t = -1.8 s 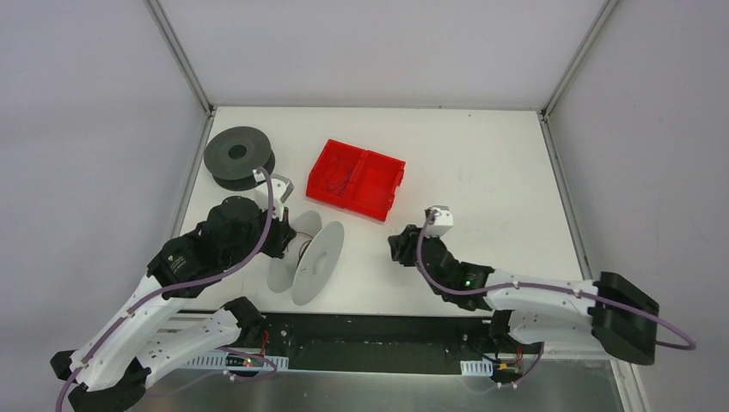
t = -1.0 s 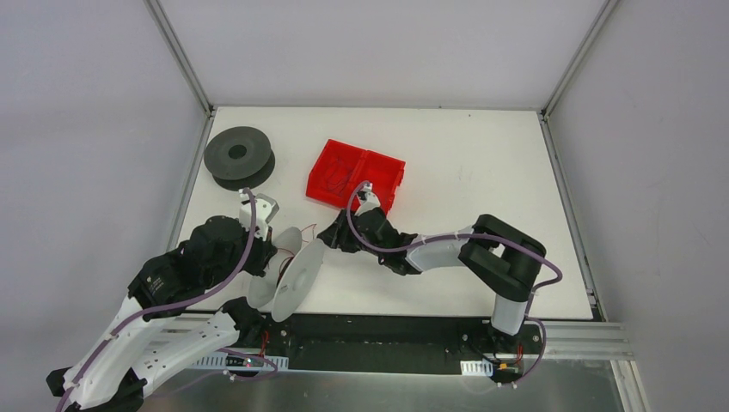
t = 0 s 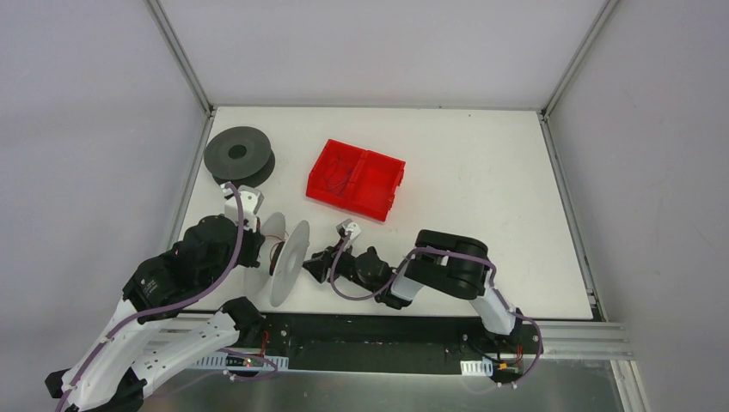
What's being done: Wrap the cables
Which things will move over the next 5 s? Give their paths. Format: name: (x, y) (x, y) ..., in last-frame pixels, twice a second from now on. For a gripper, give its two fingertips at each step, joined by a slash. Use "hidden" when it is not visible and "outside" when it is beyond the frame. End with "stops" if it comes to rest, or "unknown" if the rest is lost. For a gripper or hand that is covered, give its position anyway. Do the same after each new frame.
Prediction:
white spool: (277, 259) (272, 240) (266, 220) (265, 212) (267, 212) (269, 215) (292, 242) (307, 254) (316, 262) (323, 247) (330, 231)
thin red wire: (276, 250) (287, 245) (298, 240) (300, 250) (294, 270) (290, 287) (318, 241) (328, 233) (342, 237) (346, 236) (350, 236)
robot's left gripper: (263, 234)/(264, 235) (258, 230)/(258, 230) (244, 207)/(244, 207) (233, 173)/(233, 173) (246, 170)/(246, 170) (256, 192)/(257, 192) (285, 218)/(285, 218) (302, 226)/(302, 226) (314, 236)/(314, 237) (319, 225)/(319, 225) (319, 205)/(320, 205)
robot's right gripper: (303, 261)/(312, 255) (292, 255)/(298, 250) (339, 262)/(339, 262) (343, 302)/(343, 302) (331, 356)/(331, 356) (319, 362)/(319, 362) (365, 218)/(365, 218) (382, 188)/(382, 188) (395, 204)/(395, 204) (395, 243)/(395, 243) (388, 256)/(388, 256)

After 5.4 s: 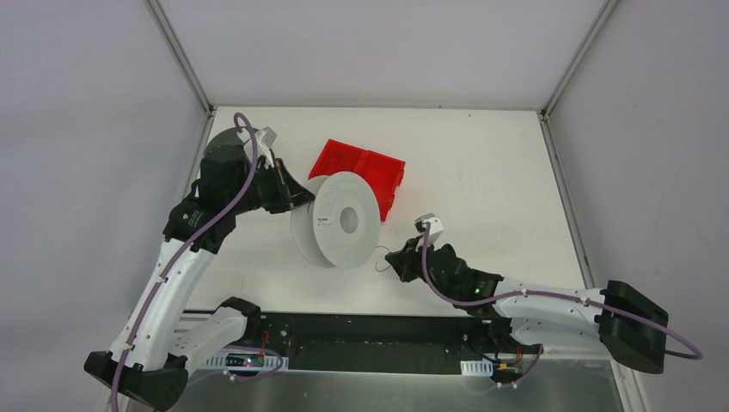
white spool: (335, 220) (327, 217) (319, 223) (315, 237) (317, 247) (321, 256) (333, 262) (339, 264) (345, 266) (350, 269) (352, 268)
thin red wire: (353, 236) (336, 234) (321, 236) (315, 240) (317, 243) (322, 245) (337, 247) (343, 249) (349, 252) (355, 255) hidden
robot's left gripper: (314, 194)/(315, 194) (309, 190)/(309, 190) (300, 204)/(300, 204) (303, 211)/(303, 211) (305, 219)/(306, 219) (318, 226)/(318, 226) (332, 235)/(332, 236) (339, 236)/(339, 236) (345, 236)/(345, 236) (351, 240)/(351, 240) (355, 236)/(355, 236)
robot's right gripper: (387, 255)/(387, 255) (361, 273)/(361, 273) (337, 258)/(337, 258) (327, 249)/(327, 249) (317, 237)/(317, 237) (334, 234)/(334, 234) (348, 247)/(348, 247) (361, 247)/(361, 247) (365, 250)/(365, 250) stops

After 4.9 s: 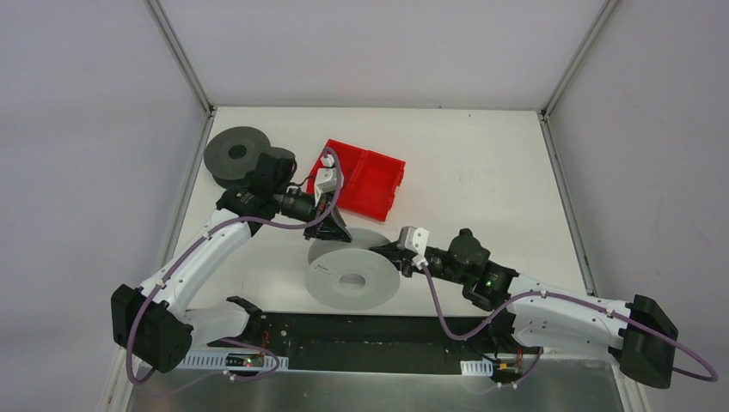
robot's left gripper: (354, 237)/(354, 237) (359, 223)/(359, 223) (363, 221)/(363, 221) (363, 221)/(363, 221) (362, 221)/(362, 221) (362, 219)/(362, 219) (358, 226)/(358, 226) (360, 236)/(360, 236) stops
robot's right gripper: (370, 248)/(370, 248) (373, 238)/(373, 238) (377, 234)/(377, 234) (383, 232)/(385, 231) (397, 229)/(401, 226) (406, 224)/(416, 220) (388, 226)/(398, 218) (364, 235)/(366, 225) (356, 228)/(355, 217) (345, 220)/(344, 209) (343, 215)/(343, 214)

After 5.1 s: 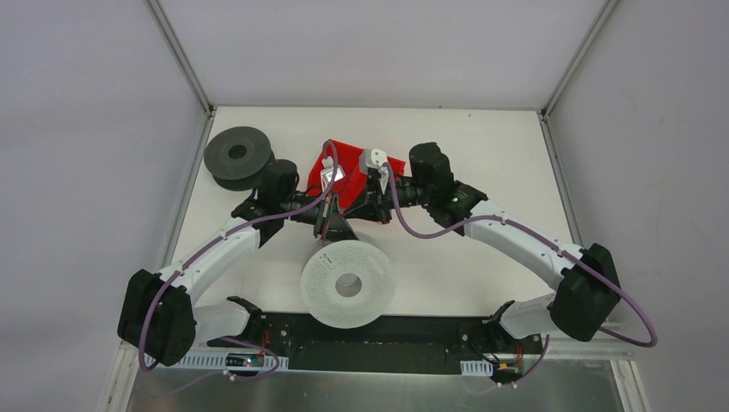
white spool: (347, 280) (347, 281) (347, 282) (347, 282) (347, 283) (347, 284) (348, 283) (351, 278) (358, 268) (363, 260) (366, 253)
robot's left gripper: (360, 238)/(360, 238) (359, 239)/(359, 239) (361, 242)/(361, 242) (361, 242)/(361, 242) (361, 242)/(361, 242) (360, 243)/(360, 243) (361, 242)/(361, 242) (362, 238)/(362, 238) (365, 231)/(365, 231) (368, 217)/(368, 217) (371, 213)/(371, 213)
robot's right gripper: (344, 214)/(344, 214) (359, 226)/(359, 225) (351, 223)/(352, 213) (348, 223)/(347, 213) (342, 223)/(342, 213) (343, 218)/(343, 218) (358, 230)/(358, 230) (378, 241)/(378, 241) (385, 260)/(385, 260) (385, 244)/(385, 244) (389, 215)/(389, 215)

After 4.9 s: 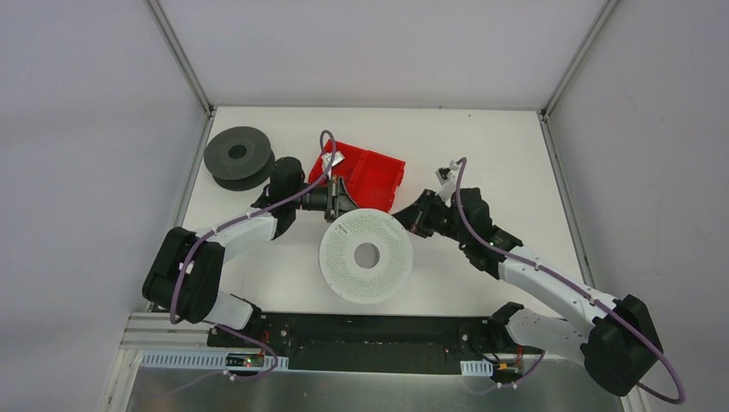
white spool: (366, 255) (369, 246) (370, 241) (369, 242) (369, 243) (368, 245) (367, 245) (366, 245) (369, 243) (373, 242) (377, 243)
robot's left gripper: (370, 216)/(370, 216) (370, 210)/(370, 209) (369, 205)/(369, 205) (369, 207)/(369, 207) (368, 209)/(368, 209) (367, 210)/(367, 210) (367, 209)/(367, 209) (365, 211)/(366, 210) (363, 208)/(363, 206) (361, 207)/(361, 204) (356, 211)/(356, 207)
robot's right gripper: (388, 219)/(388, 219) (390, 213)/(390, 213) (401, 212)/(403, 214) (417, 200)/(423, 207) (405, 214)/(413, 220) (400, 224)/(406, 229) (395, 229)/(396, 231) (397, 227)/(397, 227) (402, 226)/(402, 226) (406, 227)/(406, 227) (409, 226)/(409, 226)

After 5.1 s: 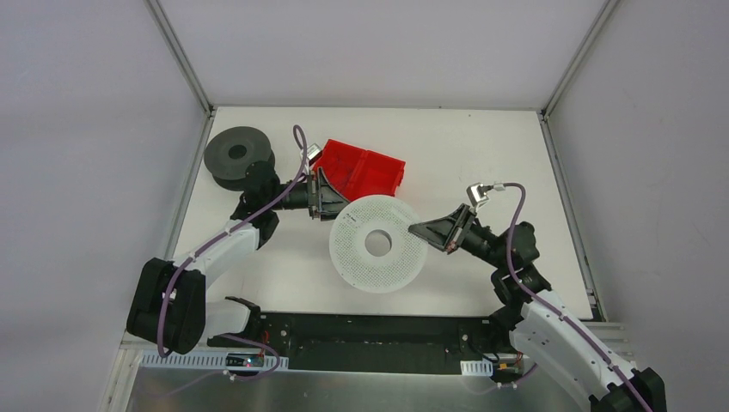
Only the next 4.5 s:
white spool: (378, 244) (384, 237) (389, 231) (395, 224) (402, 228) (404, 231) (403, 237) (396, 249) (393, 257) (392, 262)
robot's left gripper: (355, 211)/(356, 207) (351, 215)/(353, 207) (341, 210)/(344, 203) (328, 239)/(337, 234) (343, 282)/(353, 283) (347, 284)/(357, 287) (351, 290)/(358, 294) (356, 281)/(356, 281) (353, 282)/(353, 282) (352, 265)/(352, 265)
robot's right gripper: (410, 225)/(410, 225) (416, 220)/(416, 220) (421, 213)/(421, 213) (425, 209)/(425, 209) (431, 213)/(431, 213) (432, 216)/(432, 216) (432, 218)/(432, 218) (423, 230)/(423, 230) (420, 232)/(420, 232) (416, 239)/(416, 239)

